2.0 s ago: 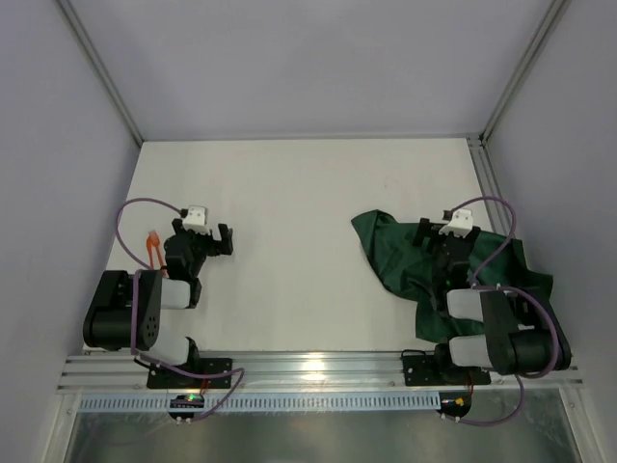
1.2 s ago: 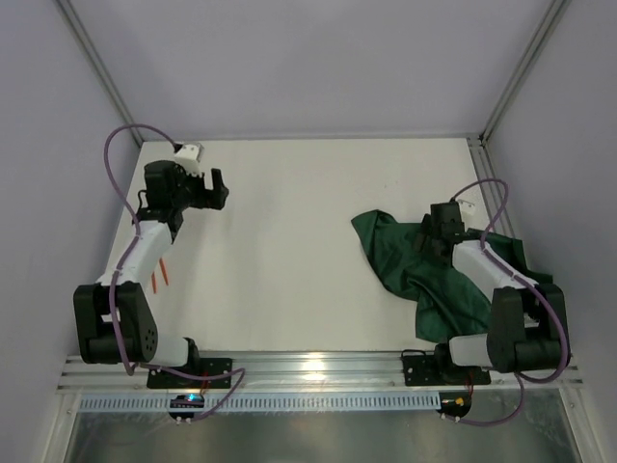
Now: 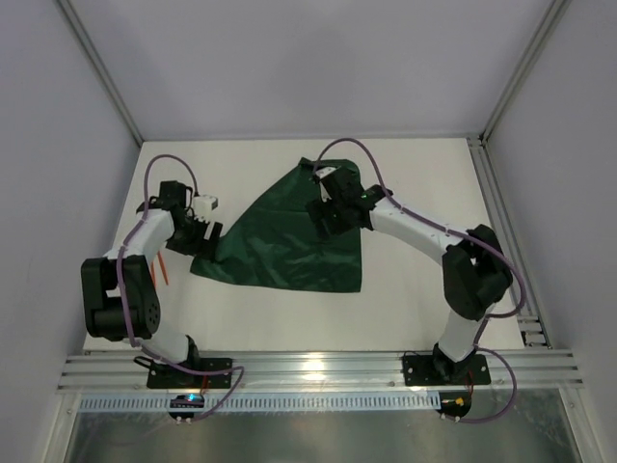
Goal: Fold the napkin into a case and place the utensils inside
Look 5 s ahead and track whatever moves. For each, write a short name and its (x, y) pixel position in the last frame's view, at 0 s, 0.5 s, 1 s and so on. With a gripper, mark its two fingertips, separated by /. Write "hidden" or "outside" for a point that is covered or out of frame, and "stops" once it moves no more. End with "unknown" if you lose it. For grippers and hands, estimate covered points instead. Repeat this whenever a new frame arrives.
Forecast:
dark green napkin: (295, 237) (295, 237) (295, 237) (296, 227) (297, 216) (283, 219) (290, 216) (298, 212) (302, 219) (303, 225) (304, 231)
robot's left gripper: (189, 253)/(213, 261) (174, 265)/(200, 272) (197, 268)/(197, 268) (195, 242)/(195, 242) (141, 148)/(141, 148) (161, 141)/(161, 141) (163, 98)/(163, 98) (193, 190)/(193, 190) (210, 269)/(210, 269) (187, 275)/(204, 284) (210, 290)/(211, 308)
robot's right gripper: (319, 236)/(342, 225) (339, 276)/(360, 271) (345, 271)/(345, 271) (339, 231)/(339, 231) (387, 146)/(387, 146) (362, 125)/(362, 125) (375, 76)/(375, 76) (376, 193)/(376, 193) (376, 267)/(376, 267) (376, 270)/(396, 272) (379, 275)/(397, 277)

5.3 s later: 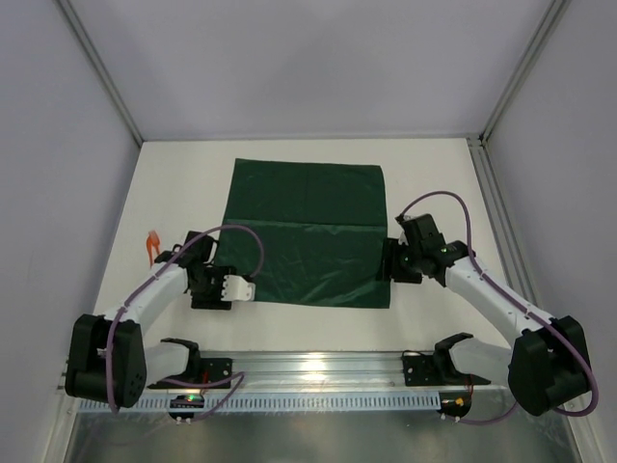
dark green napkin: (305, 234) (305, 234) (305, 234) (305, 234) (305, 234) (304, 237) (302, 233) (301, 223) (300, 215) stops
robot's left gripper: (215, 285)/(212, 305) (215, 283)/(215, 283) (216, 281)/(216, 281) (216, 285)/(216, 285) (216, 284)/(216, 284) (211, 286)/(211, 286) (207, 267)/(207, 267) (218, 198)/(218, 198) (226, 180)/(226, 180) (229, 181)/(229, 181) (231, 181)/(231, 181)
robot's right gripper: (377, 278)/(394, 279) (373, 278)/(387, 278) (369, 290)/(371, 271) (381, 306)/(379, 292) (383, 307)/(383, 300) (384, 303)/(384, 303) (379, 292)/(379, 292) (379, 233)/(379, 233) (378, 204)/(378, 204) (378, 200)/(378, 200) (379, 197)/(379, 197)

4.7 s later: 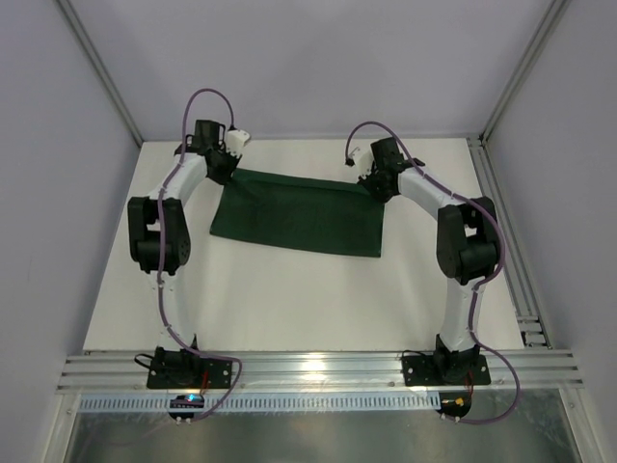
dark green napkin: (300, 213) (300, 213) (300, 213) (300, 213) (300, 213) (298, 242) (298, 257) stops
robot's left gripper: (230, 181)/(230, 181) (231, 182)/(232, 182) (221, 180)/(235, 187) (206, 218)/(224, 223) (220, 226)/(223, 226) (216, 263)/(216, 263) (196, 255)/(206, 259) (216, 232)/(223, 234) stops
robot's right gripper: (379, 198)/(379, 198) (378, 199)/(380, 197) (373, 181)/(387, 173) (372, 240)/(387, 239) (371, 250)/(375, 251) (379, 275)/(379, 275) (376, 249)/(389, 249) (380, 229)/(384, 229) (378, 232)/(383, 232) (375, 233)/(378, 233) (376, 233)/(376, 233)

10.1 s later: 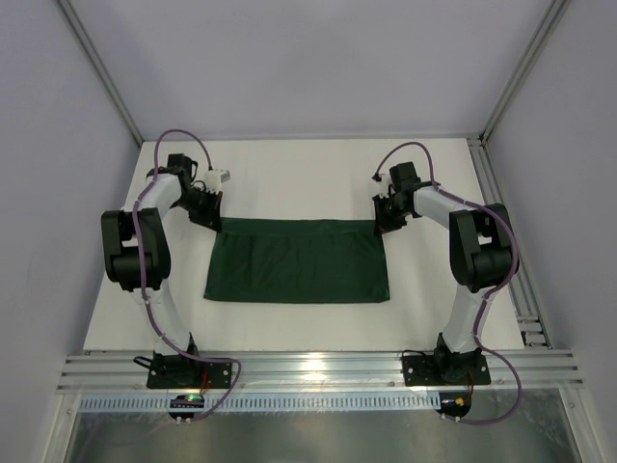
dark green napkin: (298, 261) (298, 260) (298, 259) (299, 252) (298, 250) (297, 249) (297, 249) (297, 247) (296, 242) stops
robot's left gripper: (222, 231)/(222, 231) (222, 231)/(222, 231) (222, 226)/(222, 226) (220, 212)/(220, 212) (218, 209)/(218, 209) (220, 210)/(220, 210) (219, 210)/(219, 210) (219, 210)/(219, 210) (218, 201)/(218, 201) (217, 196)/(217, 196) (218, 203)/(218, 203)
robot's right gripper: (375, 234)/(376, 234) (376, 230)/(376, 230) (379, 223)/(379, 223) (379, 212)/(379, 212) (383, 208)/(383, 208) (375, 212)/(381, 212) (376, 216)/(376, 216) (375, 213)/(375, 213) (375, 202)/(375, 202) stops

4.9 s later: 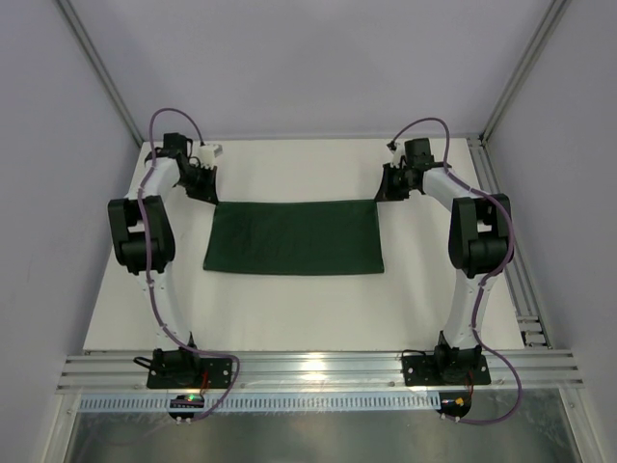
robot's left gripper: (218, 203)/(218, 203) (212, 202)/(221, 204) (221, 251)/(224, 252) (216, 267)/(220, 269) (215, 260)/(220, 262) (214, 278)/(217, 280) stops
robot's right gripper: (376, 200)/(376, 200) (372, 203)/(382, 204) (351, 247)/(351, 247) (365, 271)/(365, 271) (354, 259)/(354, 259) (284, 266)/(284, 266) (304, 282)/(304, 282) (350, 278)/(350, 278) (383, 278)/(384, 279) (378, 278)/(390, 283) (373, 277)/(380, 281)

